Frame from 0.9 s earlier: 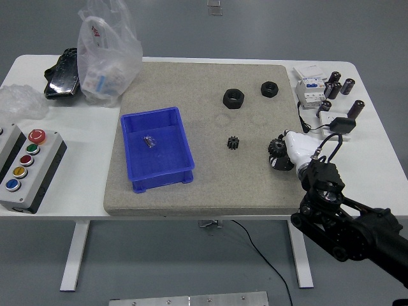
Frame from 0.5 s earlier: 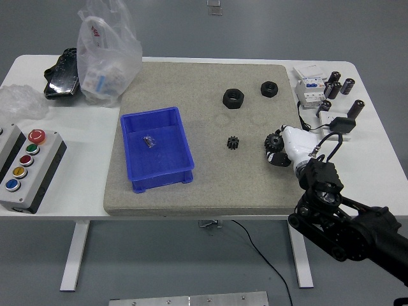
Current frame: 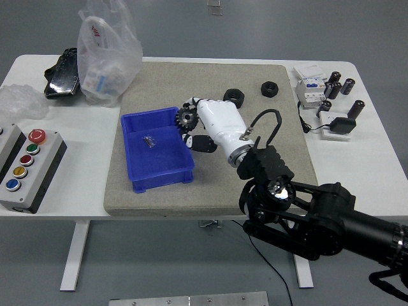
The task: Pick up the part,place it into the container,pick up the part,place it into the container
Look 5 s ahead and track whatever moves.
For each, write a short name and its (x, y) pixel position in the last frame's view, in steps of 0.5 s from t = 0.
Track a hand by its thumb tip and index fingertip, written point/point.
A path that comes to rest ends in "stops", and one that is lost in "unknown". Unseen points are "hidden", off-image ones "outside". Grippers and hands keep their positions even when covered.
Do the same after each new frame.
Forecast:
large black gear: (187, 119) (156, 145) (161, 150) (165, 152) (181, 159) (185, 161) stops
small black gear: hidden (233, 143) (233, 143) (233, 143) hidden (233, 143) (233, 143) (234, 142) (226, 136) (184, 131) (177, 136)
white and black robot hand: (183, 133)/(186, 106) (156, 159)/(153, 133) (161, 163)/(158, 136) (162, 160)/(161, 132) (168, 143)/(171, 109) (203, 132)/(211, 102) (220, 149)/(227, 124) (226, 147)/(230, 131) (221, 140)/(223, 128) (181, 136)/(180, 123) (175, 141)/(173, 128)

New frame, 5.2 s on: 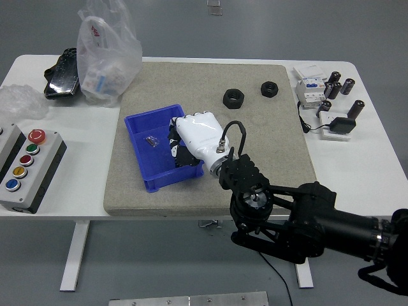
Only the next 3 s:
small black gear: (175, 138) (146, 152) stops
white and black robot hand: (172, 143)/(171, 130) (169, 142)/(171, 124) (217, 94)/(222, 81) (290, 88)/(295, 73) (321, 110)/(326, 88) (322, 115)/(324, 97) (324, 117)/(321, 102)

